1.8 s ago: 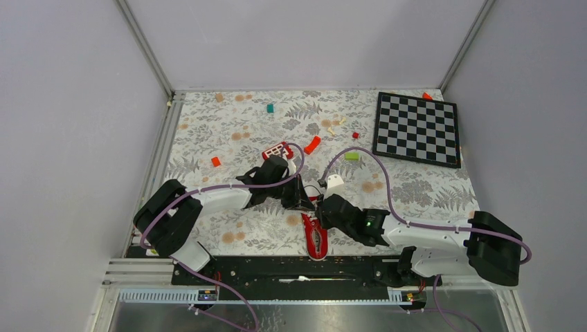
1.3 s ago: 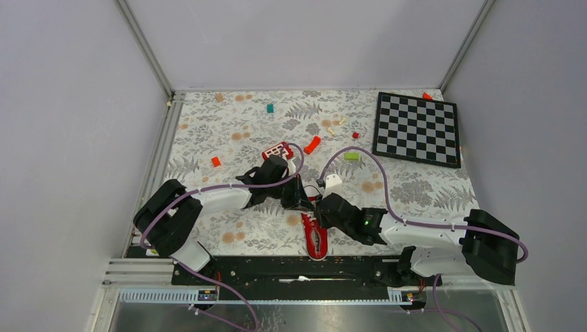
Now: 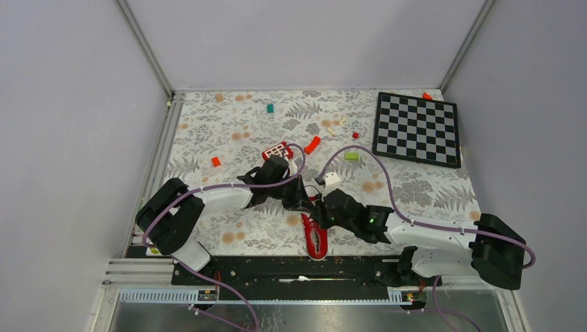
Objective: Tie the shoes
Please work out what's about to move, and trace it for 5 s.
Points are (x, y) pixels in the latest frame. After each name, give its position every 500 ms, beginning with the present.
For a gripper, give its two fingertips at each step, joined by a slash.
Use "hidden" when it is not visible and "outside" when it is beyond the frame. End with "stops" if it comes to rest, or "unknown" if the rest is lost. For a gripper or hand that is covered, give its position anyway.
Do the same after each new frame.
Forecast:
robot's right gripper: (311, 214)/(311, 214) (318, 210)/(318, 210) (321, 208)/(321, 208) (328, 208)/(329, 208) (312, 214)/(314, 213) (311, 215)/(312, 214) (311, 212)/(314, 211) (312, 212)/(314, 210) (314, 209)/(314, 209) (314, 213)/(314, 213) (311, 214)/(316, 212)

